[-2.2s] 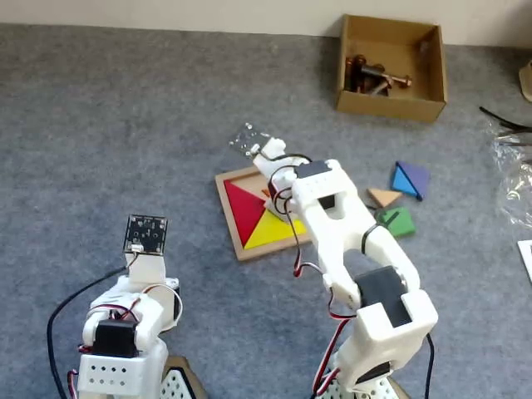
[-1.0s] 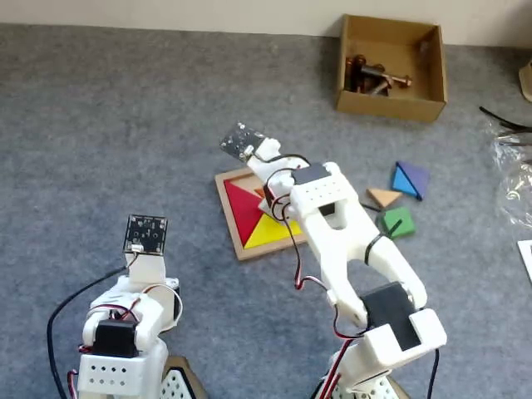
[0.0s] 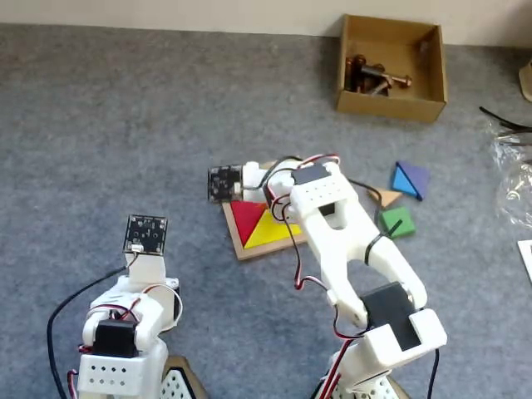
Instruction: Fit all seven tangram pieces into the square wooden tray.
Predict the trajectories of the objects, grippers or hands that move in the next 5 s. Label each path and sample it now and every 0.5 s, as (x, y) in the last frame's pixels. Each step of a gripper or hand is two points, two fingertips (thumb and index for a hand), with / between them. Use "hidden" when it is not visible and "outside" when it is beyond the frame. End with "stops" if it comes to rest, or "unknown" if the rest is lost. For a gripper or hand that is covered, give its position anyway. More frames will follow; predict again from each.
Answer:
orange parallelogram piece: (277, 199) (277, 199) (277, 199) (276, 199) (276, 199) (276, 205) (276, 209) (279, 207) (281, 200) (282, 182) (283, 174)
right gripper: (280, 207)/(276, 190) (281, 207)/(275, 191) (282, 206)/(274, 191) (281, 206)/(274, 191) (281, 206)/(274, 191) (282, 212)/(273, 197) (283, 215)/(273, 202) (288, 209)/(273, 203) (291, 201)/(273, 198) (291, 185)/(274, 179) (291, 179)/(275, 170)

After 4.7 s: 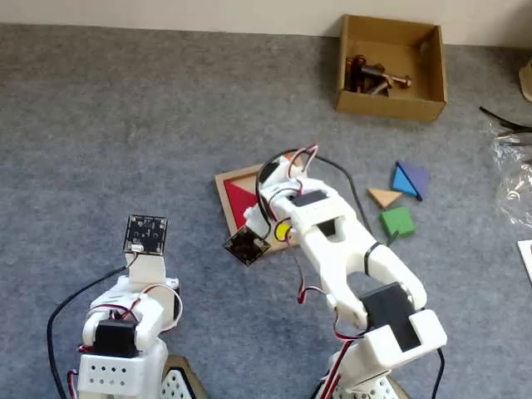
orange parallelogram piece: (283, 172) (284, 176) (280, 183) (272, 168) (268, 155) (272, 167) (275, 177) (269, 167) (263, 157) stops
right gripper: (291, 177)/(274, 170) (291, 181)/(275, 171) (286, 189)/(273, 176) (276, 175)/(267, 158) (271, 162)/(264, 144) (275, 174)/(268, 157) (279, 184)/(272, 167) (285, 182)/(280, 161) (292, 179)/(288, 155) (285, 184)/(294, 164) (280, 187)/(298, 171)

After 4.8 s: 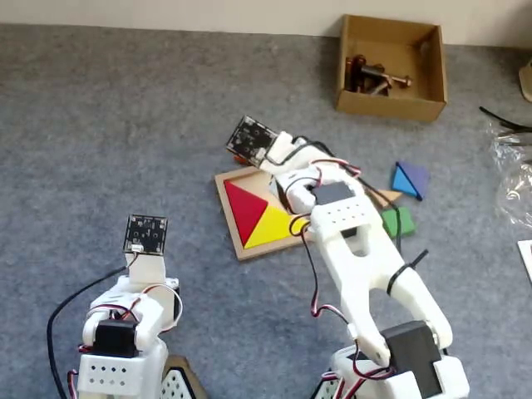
square wooden tray: (270, 206) (270, 206) (270, 206) (270, 206) (270, 206) (270, 206) (270, 206) (268, 212) (258, 226) (255, 225) (254, 221)
large red triangle: (245, 210) (245, 210) (245, 210) (245, 210) (245, 210) (245, 210) (245, 210) (243, 214) (232, 229) stops
large yellow triangle: (276, 227) (276, 227) (276, 227) (276, 227) (276, 227) (276, 227) (276, 227) (273, 233) (263, 247) (262, 246) (264, 241)
right gripper: (278, 190)/(296, 173) (283, 185)/(301, 170) (288, 181)/(307, 166) (295, 177)/(313, 164) (302, 178)/(320, 164) (293, 177)/(312, 163) (293, 180)/(312, 165) (295, 191)/(313, 178) (284, 205)/(303, 191) (280, 199)/(298, 185) (278, 188)/(296, 175)

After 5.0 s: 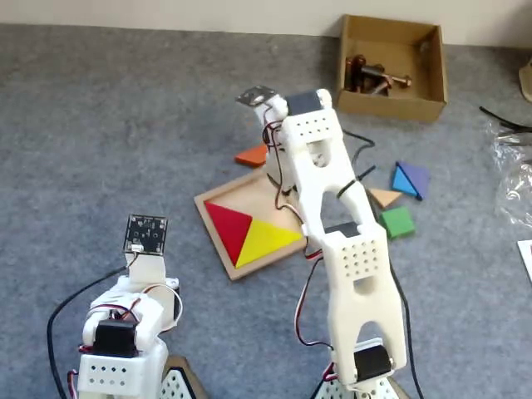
right gripper: (278, 188)/(296, 175) (278, 183)/(298, 172) (278, 178)/(300, 170) (280, 168)/(303, 162) (282, 157)/(307, 152) (288, 156)/(307, 143) (294, 157)/(297, 135) (291, 160)/(283, 139) (285, 165)/(271, 145) (280, 168)/(264, 149) (279, 172)/(264, 153)

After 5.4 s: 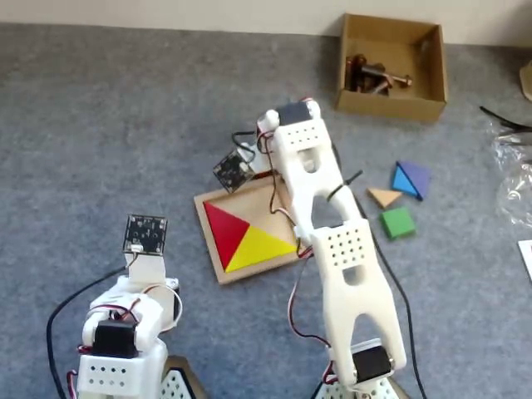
right gripper: (278, 175)/(263, 156) (275, 174)/(261, 155) (272, 173)/(258, 154) (272, 169)/(258, 150) (274, 164)/(259, 145) (281, 164)/(264, 141) (277, 171)/(260, 149) (277, 171)/(260, 149) (275, 172)/(261, 153) (273, 173)/(263, 157) (275, 173)/(265, 159)
hand on the right: outside outside outside outside outside (345, 391)/(370, 388) (321, 391)/(342, 387) (319, 396)/(339, 391) outside outside outside

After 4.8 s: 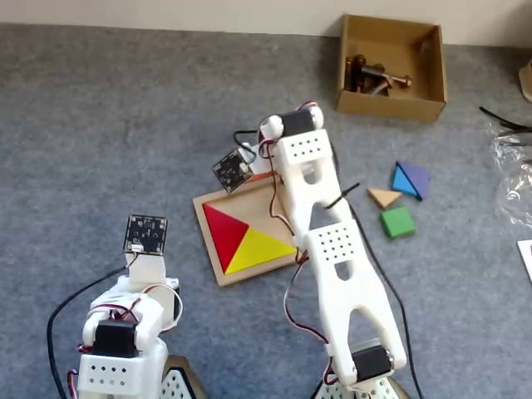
orange parallelogram piece: (265, 168) (266, 168) (244, 171) stops
left gripper: (150, 283)/(160, 283) (150, 283)/(160, 283) (150, 283)/(160, 283) (150, 283)/(160, 283) (150, 283)/(160, 283) (150, 283)/(160, 283) (150, 283)/(160, 283) (150, 283)/(160, 283) (150, 283)/(160, 283) (145, 281)/(155, 283) (136, 279)/(146, 282)
right gripper: (274, 173)/(265, 159) (275, 173)/(266, 159) (259, 170)/(254, 160) (276, 163)/(271, 155) (313, 131)/(314, 124) (351, 99)/(358, 94) (365, 139)/(374, 134) (371, 196)/(380, 192) (368, 256)/(378, 251) (371, 280)/(380, 277) (372, 281)/(382, 278)

